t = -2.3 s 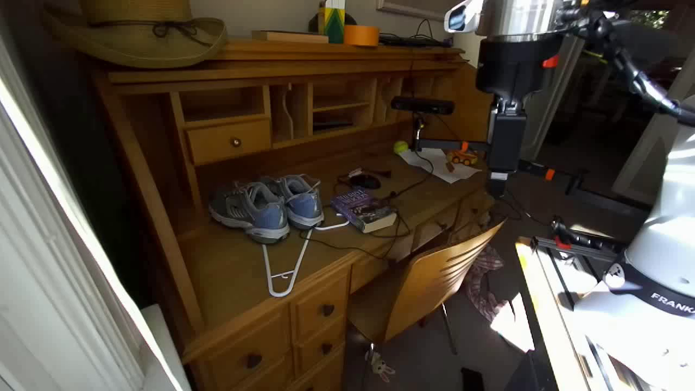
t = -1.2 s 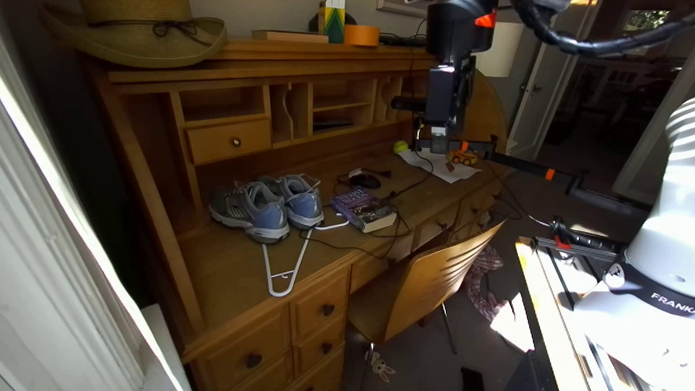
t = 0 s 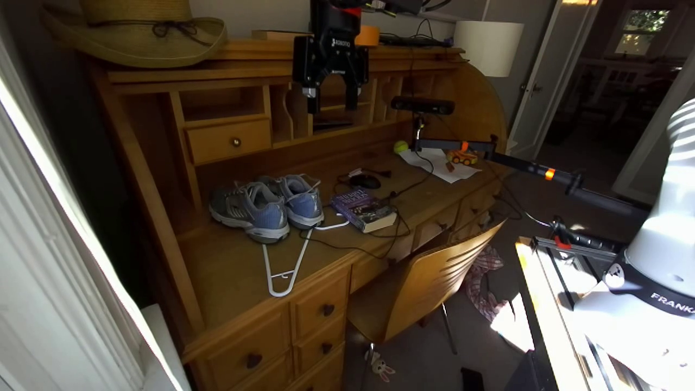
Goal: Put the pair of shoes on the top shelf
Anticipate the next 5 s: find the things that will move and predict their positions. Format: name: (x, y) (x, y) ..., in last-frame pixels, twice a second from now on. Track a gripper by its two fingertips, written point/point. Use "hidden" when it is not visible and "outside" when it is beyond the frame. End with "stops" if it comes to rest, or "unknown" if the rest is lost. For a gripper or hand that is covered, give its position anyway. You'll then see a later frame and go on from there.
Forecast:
black robot gripper: (313, 113)/(352, 109) (301, 116)/(342, 113) (276, 131)/(318, 129) (268, 148)/(307, 145) (269, 156)/(307, 152) (268, 171)/(304, 166) (264, 195)/(298, 187) (262, 207)/(296, 197) (263, 214)/(294, 203) (269, 211)/(285, 205) (272, 207)/(278, 205)

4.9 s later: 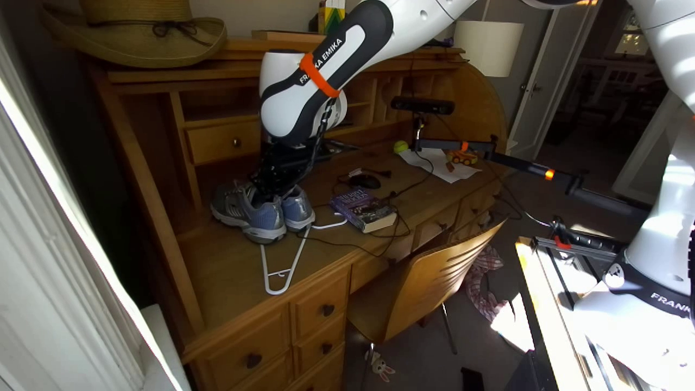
grey and blue sneaker: (250, 212) (250, 208) (267, 199) (304, 194) (324, 168) (340, 105) (356, 37) (364, 1) hidden hidden hidden
grey and blue sneaker: (285, 202) (283, 200) (303, 191) (338, 184) (359, 163) (372, 103) (384, 38) (391, 3) hidden hidden hidden
black robot gripper: (273, 209)/(279, 206) (272, 203)/(278, 201) (291, 194)/(296, 191) (327, 186)/(333, 184) (351, 159)/(356, 157) outside outside outside outside outside outside

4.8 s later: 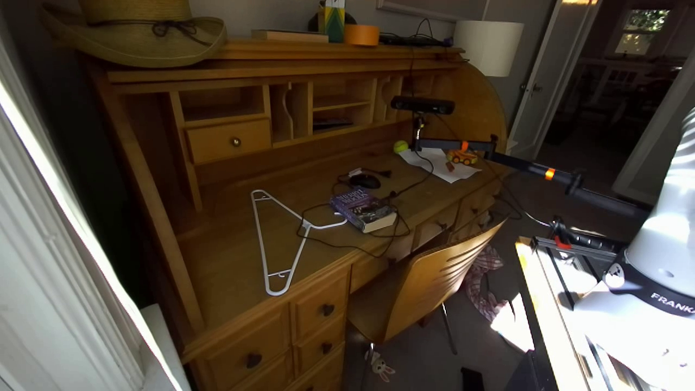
grey and blue sneaker: hidden hidden hidden (281, 1) (264, 5) (247, 9) (237, 8) (230, 7) (228, 10) stops
grey and blue sneaker: hidden hidden hidden (315, 2) (301, 7) (287, 11) (278, 10) (273, 9) stops

